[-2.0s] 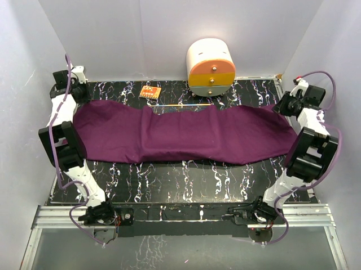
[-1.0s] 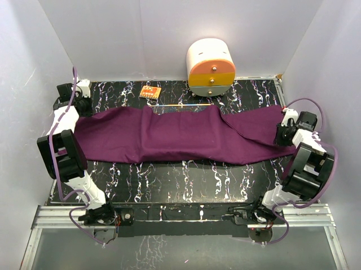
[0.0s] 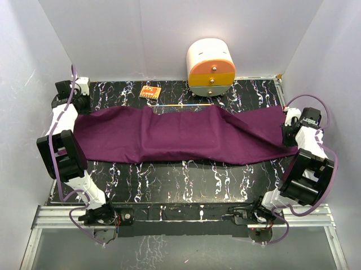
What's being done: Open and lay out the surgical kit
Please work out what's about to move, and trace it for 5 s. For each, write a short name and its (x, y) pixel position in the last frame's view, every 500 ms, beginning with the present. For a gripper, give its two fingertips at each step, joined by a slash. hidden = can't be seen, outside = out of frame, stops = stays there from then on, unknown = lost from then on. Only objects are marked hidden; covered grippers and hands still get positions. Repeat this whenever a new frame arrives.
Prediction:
purple surgical drape: (184, 136) (182, 134) (179, 135) (179, 138) (181, 142) (184, 147) (185, 155) (185, 161) stops
robot's left gripper: (90, 110)/(91, 110) (75, 98)/(76, 98) (57, 100)/(58, 100) (38, 111)/(40, 110) (42, 136)/(43, 136) (42, 161)/(43, 161) (53, 185)/(54, 186) (53, 189)/(54, 190) (54, 192)/(56, 194) (46, 179)/(58, 185) (76, 130)/(89, 134)
robot's right gripper: (284, 145)/(286, 145) (299, 136)/(301, 135) (316, 137)/(318, 137) (325, 150)/(327, 150) (321, 164)/(323, 164) (327, 181)/(329, 180) (325, 194)/(327, 193) (324, 196)/(326, 196) (320, 195)/(323, 193) (304, 180)/(312, 175) (258, 134)/(268, 130)

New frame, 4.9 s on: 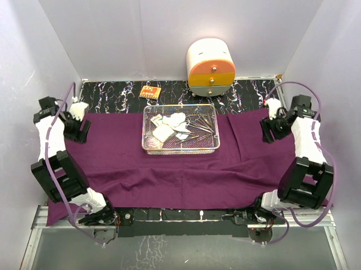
purple surgical drape: (184, 163) (184, 163) (184, 163) (184, 162) (184, 162) (184, 160) (184, 157) (183, 155) stops
wire mesh instrument tray: (180, 129) (180, 129) (180, 129) (180, 129) (180, 129) (180, 125) (180, 120) (179, 115) stops
robot's left gripper: (72, 137)/(86, 141) (100, 119)/(112, 121) (109, 124)/(120, 126) (116, 125)/(119, 126) (117, 126)/(118, 126) (116, 123)/(117, 123) (116, 115)/(117, 115) (117, 111)/(118, 111) stops
robot's right gripper: (263, 140)/(273, 135) (239, 118)/(249, 115) (230, 121)/(239, 118) (228, 125)/(236, 123) (233, 123)/(234, 123) (235, 118)/(235, 118) (233, 111)/(234, 111) (232, 107)/(233, 107) stops

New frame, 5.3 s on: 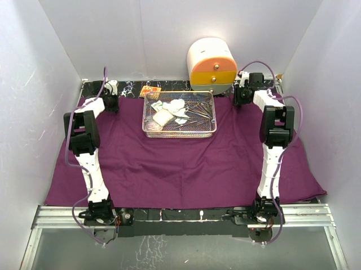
robot's left gripper: (116, 111)/(118, 111) (111, 111)/(118, 111) (100, 111)/(111, 111) (96, 120)/(111, 120) (95, 122)/(110, 123) (91, 124)/(106, 124) (88, 128)/(104, 127) (88, 131)/(104, 131) (79, 129)/(95, 129) (82, 122)/(97, 121) (97, 108)/(111, 108)
robot's right gripper: (234, 104)/(238, 103) (242, 105)/(251, 105) (241, 109)/(252, 108) (246, 114)/(258, 112) (255, 116)/(268, 114) (261, 117)/(275, 115) (261, 126)/(275, 123) (270, 131)/(284, 129) (276, 135)/(291, 133) (258, 125)/(271, 122) (242, 112)/(254, 109)

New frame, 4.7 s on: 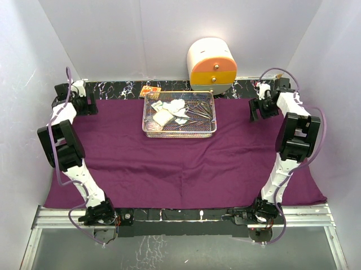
robot's left gripper: (83, 112)/(98, 111) (106, 110)/(119, 111) (110, 113)/(116, 113) (113, 113)/(114, 113) (111, 113)/(111, 114) (108, 114)/(108, 114) (108, 112)/(109, 112) (107, 111)/(108, 111) (107, 111)/(108, 111) (107, 111)/(108, 111) (98, 110)/(107, 111)
robot's right gripper: (251, 121)/(264, 118) (237, 112)/(249, 110) (233, 113)/(243, 111) (235, 112)/(237, 112) (235, 112)/(238, 112) (236, 111)/(238, 110) (236, 108)/(237, 108) (236, 108)/(237, 108) (237, 108)/(238, 108) (243, 107)/(248, 107) (260, 109)/(267, 109)

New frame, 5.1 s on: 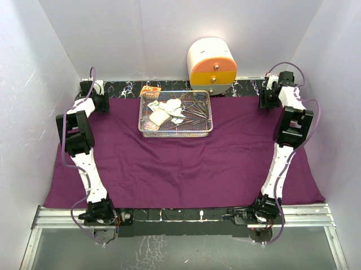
robot's left gripper: (96, 111)/(107, 111) (86, 113)/(102, 113) (79, 139)/(98, 140) (81, 167)/(97, 169) (79, 177)/(96, 181) (80, 181)/(96, 186) (82, 149)/(99, 150) (93, 141)/(109, 142) (94, 140)/(110, 140) (91, 142)/(108, 143) (88, 162)/(105, 169)
robot's right gripper: (260, 109)/(268, 109) (261, 116)/(272, 115) (261, 146)/(273, 142) (266, 166)/(277, 162) (269, 175)/(280, 170) (270, 180)/(280, 176) (226, 153)/(231, 144) (186, 180)/(186, 173) (182, 193)/(181, 188) (180, 200)/(179, 196) (200, 169)/(201, 166)

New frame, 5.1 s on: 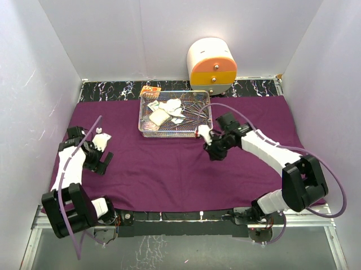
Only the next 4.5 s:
robot's left gripper: (88, 165)/(105, 173) (89, 181)/(104, 192) (87, 182)/(100, 195) (85, 180)/(96, 194) (83, 187)/(93, 202) (84, 172)/(95, 187) (84, 151)/(101, 159) (86, 130)/(103, 132) (86, 135)/(103, 138) (85, 135)/(103, 137)
robot's right gripper: (210, 160)/(211, 157) (232, 156)/(234, 153) (235, 159)/(237, 155) (239, 155)/(243, 151) (259, 156)/(264, 153) (271, 172)/(277, 169) (271, 156)/(278, 153) (258, 133)/(264, 131) (266, 142)/(272, 139) (270, 144)/(277, 142)

